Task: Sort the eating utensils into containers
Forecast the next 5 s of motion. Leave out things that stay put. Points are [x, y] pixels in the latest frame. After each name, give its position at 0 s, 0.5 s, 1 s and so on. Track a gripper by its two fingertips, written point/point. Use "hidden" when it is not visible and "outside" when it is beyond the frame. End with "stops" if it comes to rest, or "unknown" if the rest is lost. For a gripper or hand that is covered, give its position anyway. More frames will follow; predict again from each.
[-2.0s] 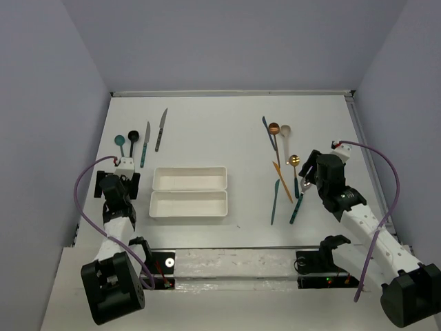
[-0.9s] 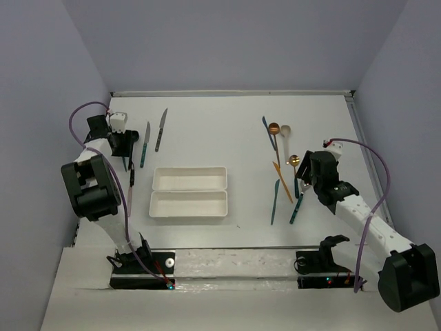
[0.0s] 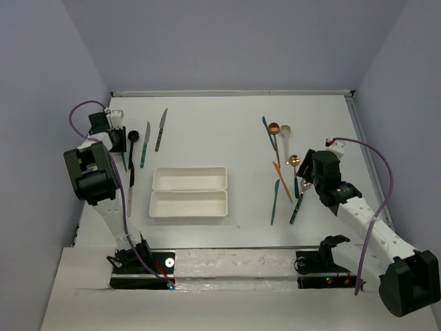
teal plastic spoon: [122, 151] [116, 152] [114, 150] [158, 128] hidden hidden [193, 185] stops
robot's left gripper: [119, 149]/[125, 149] [117, 149]/[117, 149] [115, 145]/[115, 145] [160, 124]/[160, 124] [197, 165]/[197, 165] [200, 173]/[200, 173] [197, 166]/[199, 180] [155, 124]/[169, 135] [122, 144]/[138, 147] [121, 145]/[133, 146] [130, 148]/[131, 148]
robot's right gripper: [301, 165]/[315, 170] [303, 163]/[316, 168] [303, 163]/[316, 168] [303, 163]/[316, 168] [302, 163]/[315, 168] [302, 164]/[315, 168] [298, 167]/[311, 170] [285, 135]/[294, 138] [285, 143]/[295, 146] [283, 151]/[294, 154] [283, 151]/[293, 153]

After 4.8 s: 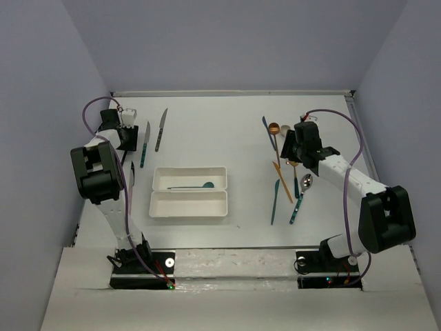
black spoon: [127, 148] [126, 137] [164, 133] [195, 154] [196, 170] [195, 176] stops
steel knife with green handle: [145, 145] [145, 145] hidden [145, 145] [145, 145] [145, 145] [145, 145] [145, 145] [143, 144] [143, 144] [171, 142]
robot's left gripper: [126, 147]/[135, 148] [130, 147]/[130, 147] [152, 117]/[153, 118] [198, 158]/[198, 159] [198, 171]/[198, 172] [195, 165]/[197, 179] [140, 113]/[155, 120] [135, 145]/[151, 147] [139, 146]/[147, 147] [143, 146]/[143, 146] [146, 122]/[146, 122]
robot's right gripper: [283, 151]/[293, 154] [284, 150]/[294, 152] [287, 151]/[297, 153] [288, 157]/[299, 159] stops

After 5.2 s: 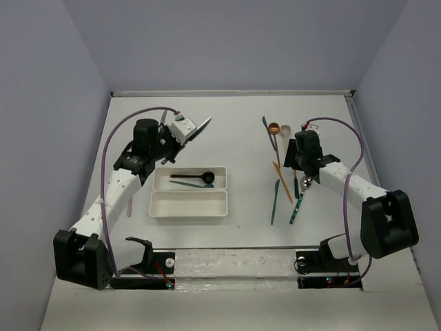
steel knife with green handle: [187, 141] [198, 193] [194, 204] [190, 213] stops
steel knife with dark handle: [161, 130] [161, 130] [161, 130] [161, 130] [161, 130] [161, 129] [160, 129] [156, 128] [166, 119] [189, 182] [192, 197]
robot's left gripper: [182, 144]/[182, 144] [194, 194]/[194, 194] [188, 202]/[188, 202] [184, 187]/[187, 203] [146, 120]/[163, 128] [155, 132]/[170, 136] [161, 133]/[161, 133] [154, 136]/[154, 136] [163, 126]/[163, 126] [182, 186]/[182, 186] [182, 199]/[182, 199]

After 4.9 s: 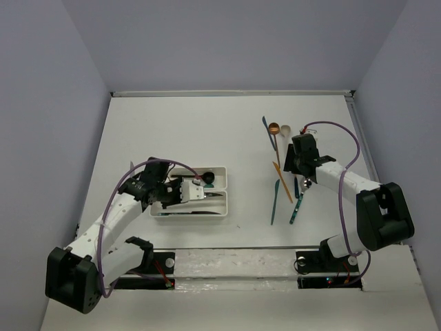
beige spoon: [286, 143] [286, 143] [286, 143] [286, 142] [286, 133] [247, 133] [215, 144] [210, 143] [209, 141] [200, 146] [190, 163]
robot's left gripper: [183, 197]/[183, 197] [183, 197]/[183, 202] [180, 189]/[181, 202] [179, 182]/[181, 196] [176, 168]/[182, 182] [194, 145]/[204, 159] [204, 145]/[214, 160] [207, 147]/[212, 153] [209, 147]/[209, 147] [202, 152]/[202, 152] [189, 163]/[189, 163]
robot's right gripper: [288, 166]/[299, 168] [288, 158]/[299, 160] [283, 142]/[291, 143] [283, 140]/[288, 141] [289, 133]/[289, 133] [241, 118]/[241, 118] [208, 140]/[208, 140] [206, 139]/[206, 139] [206, 138]/[206, 138] [201, 143]/[215, 143] [229, 157]/[247, 155]

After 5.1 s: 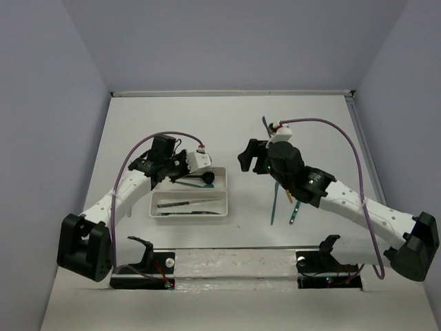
beige spoon: [188, 167] [189, 177] [191, 181] stops
copper spoon: [276, 143] [276, 143] [276, 143] [276, 143] [277, 143] [279, 142] [279, 141] [280, 141] [280, 140] [287, 128] [242, 122]
robot's left gripper: [187, 169]/[187, 169] [187, 177]/[187, 177] [186, 180]/[186, 184] [187, 169]/[187, 177] [185, 165]/[186, 173] [186, 166]/[186, 174] [185, 166]/[186, 175] [185, 166]/[186, 175] [184, 168]/[185, 176] [185, 160]/[188, 168] [196, 134]/[203, 144]
robot's right gripper: [239, 155]/[257, 154] [249, 155]/[267, 156] [263, 151]/[279, 154] [276, 141]/[282, 142] [274, 141]/[278, 141] [276, 140]/[280, 140] [278, 139]/[281, 140] [282, 138]/[285, 139] [280, 137]/[282, 137] [288, 134]/[288, 134] [235, 118]/[235, 118]

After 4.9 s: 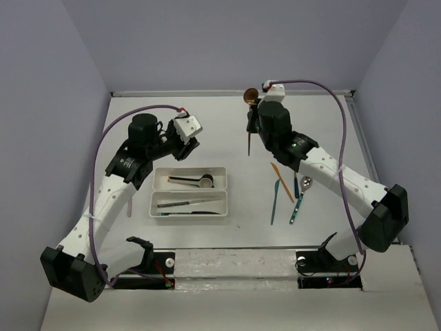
copper spoon: [250, 119] [211, 136] [199, 137] [197, 141] [191, 153] [191, 170] [191, 178] stops
robot's left gripper: [194, 134]/[200, 143] [202, 145]/[210, 156] [202, 141]/[208, 147] [200, 145]/[200, 145] [187, 150]/[187, 150] [187, 170]/[187, 170] [187, 179]/[187, 179] [188, 177]/[188, 183] [188, 170]/[189, 178] [173, 148]/[179, 156] [161, 146]/[169, 153]
robot's right gripper: [252, 111]/[252, 111] [206, 130]/[206, 130] [198, 130]/[198, 130] [196, 135]/[196, 135] [217, 145]/[234, 144] [257, 146]/[274, 148] [254, 154]/[271, 155] [254, 155]/[272, 156] [279, 152]/[294, 156] [292, 168]/[306, 174] [299, 191]/[308, 197]

